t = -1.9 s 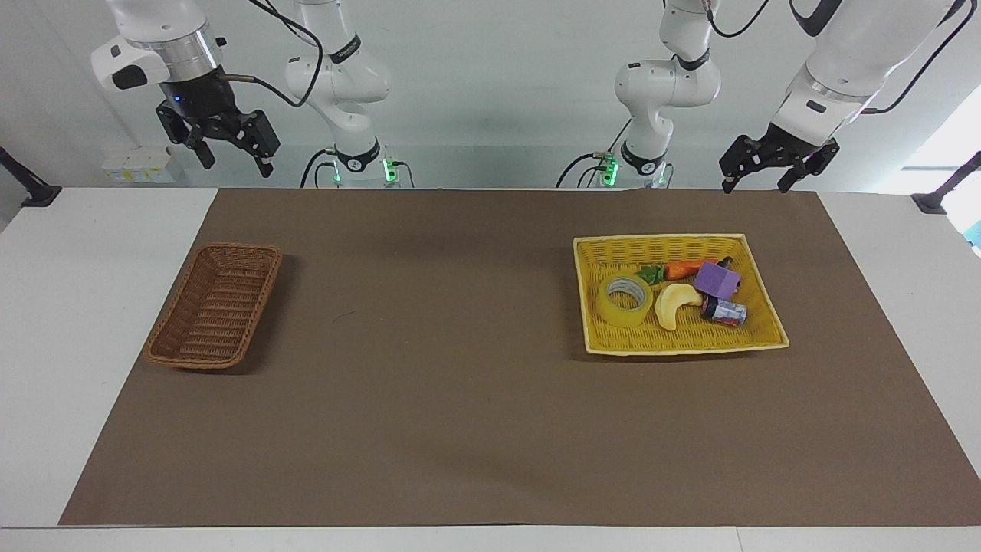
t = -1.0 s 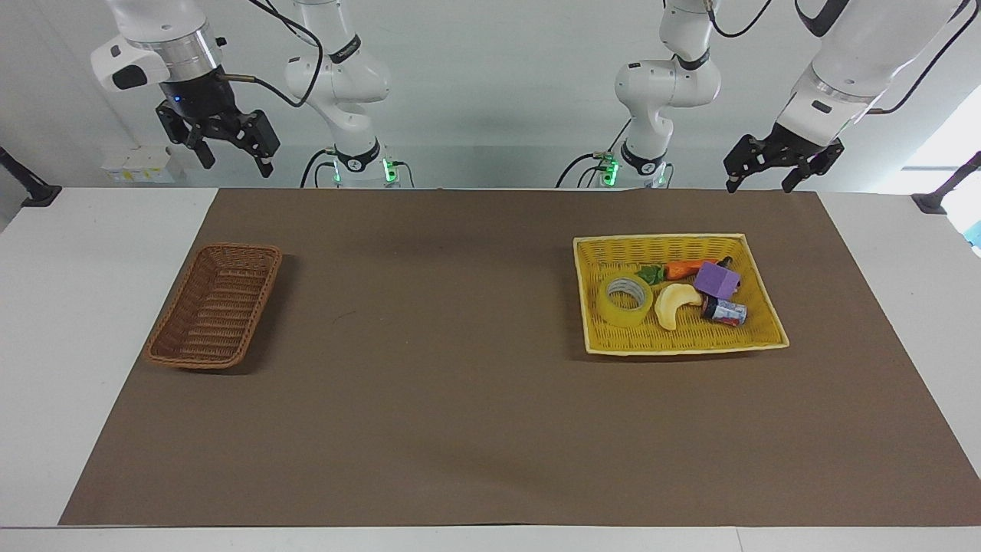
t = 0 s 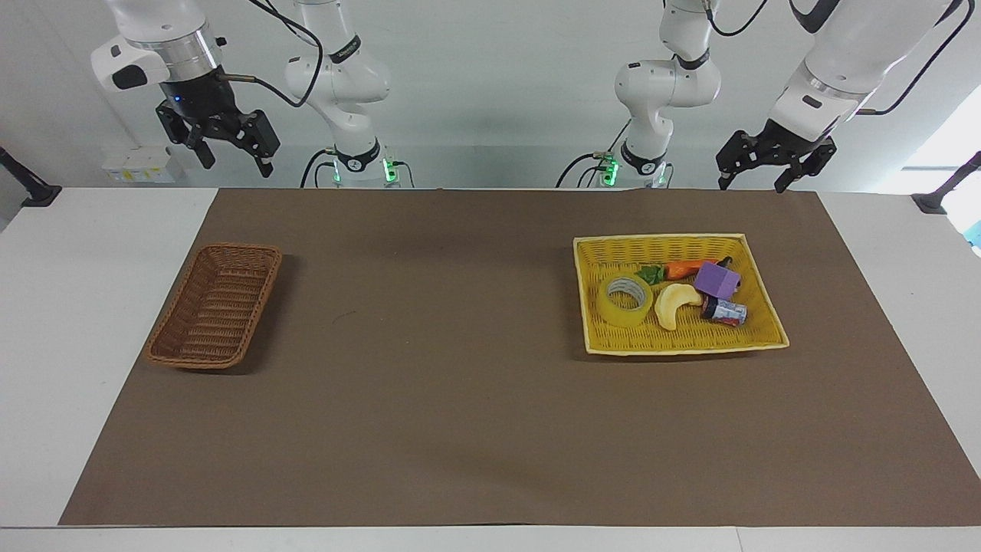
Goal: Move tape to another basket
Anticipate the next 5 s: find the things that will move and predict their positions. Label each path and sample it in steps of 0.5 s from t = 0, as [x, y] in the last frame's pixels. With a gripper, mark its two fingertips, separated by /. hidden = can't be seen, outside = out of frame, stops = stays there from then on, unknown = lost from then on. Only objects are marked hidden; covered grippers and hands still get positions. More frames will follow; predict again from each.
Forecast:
yellow tape roll: [624, 299] [624, 299] [624, 299] [624, 299] [624, 301] [622, 302] [624, 297] [640, 279] [642, 258] [616, 242] [565, 223]
robot's left gripper: [723, 187]/[776, 190] [671, 218]/[721, 225] [656, 252]/[702, 258] [626, 288]/[668, 294] [622, 306]/[652, 310] [617, 318]/[640, 322] [637, 313]/[643, 314] [661, 299]/[667, 300] [673, 270]/[680, 271] [622, 254]/[628, 254] [535, 222]/[541, 223]

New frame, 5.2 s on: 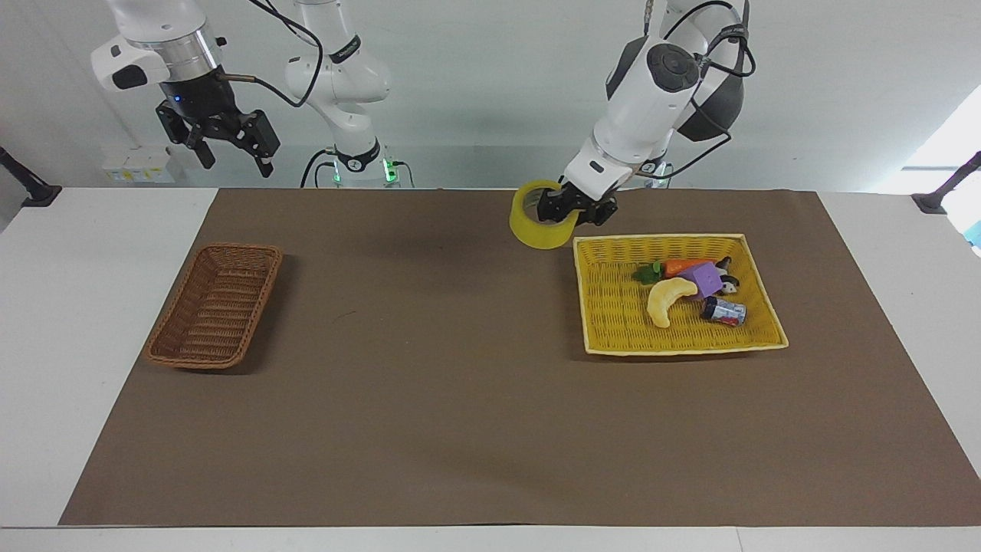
yellow tape roll: [543, 215] [457, 176] [430, 176] [401, 179] [397, 179] [395, 179] [395, 179] [385, 184] [332, 194] [269, 216] [219, 265]
robot's left gripper: [512, 211]/[518, 213] [461, 196]/[467, 198] [424, 199]/[430, 201] [408, 200]/[413, 202] [404, 200]/[410, 203] [402, 202]/[408, 205] [402, 202]/[407, 205] [385, 181]/[416, 197] [396, 163]/[436, 182] [474, 216]/[515, 229] [612, 270]/[656, 279]
robot's right gripper: [213, 163]/[266, 171] [258, 171]/[309, 171] [322, 181]/[367, 168] [349, 190]/[388, 169] [350, 189]/[387, 166] [363, 182]/[385, 169] [362, 182]/[384, 169] [354, 184]/[375, 172] [299, 192]/[320, 181] [237, 208]/[257, 198] [186, 265]/[202, 256]

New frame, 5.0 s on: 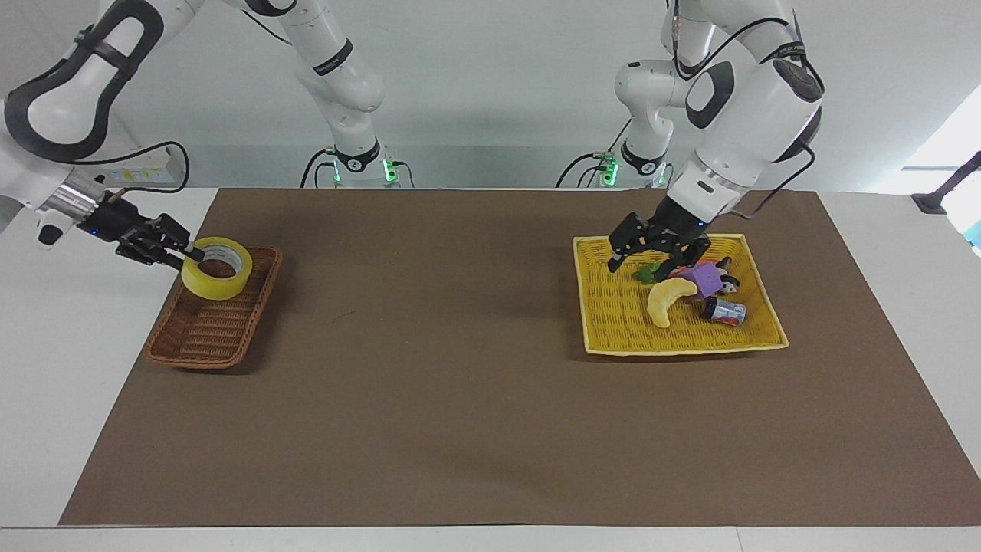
yellow tape roll: [216, 268] [215, 284] [213, 296] [213, 302] stops
robot's left gripper: [620, 272]/[664, 281] [690, 271]/[741, 273] [706, 270]/[756, 271] [729, 261]/[780, 262] [754, 213]/[809, 217] [763, 210]/[819, 214] stops
robot's right gripper: [186, 267]/[202, 259] [184, 286]/[197, 279] [186, 294]/[199, 287] [182, 296]/[200, 286] [154, 319]/[188, 311] [179, 300]/[229, 305] [255, 247]/[304, 259] [228, 174]/[278, 188] [207, 151]/[258, 163] [214, 154]/[268, 163] [203, 155]/[258, 162]

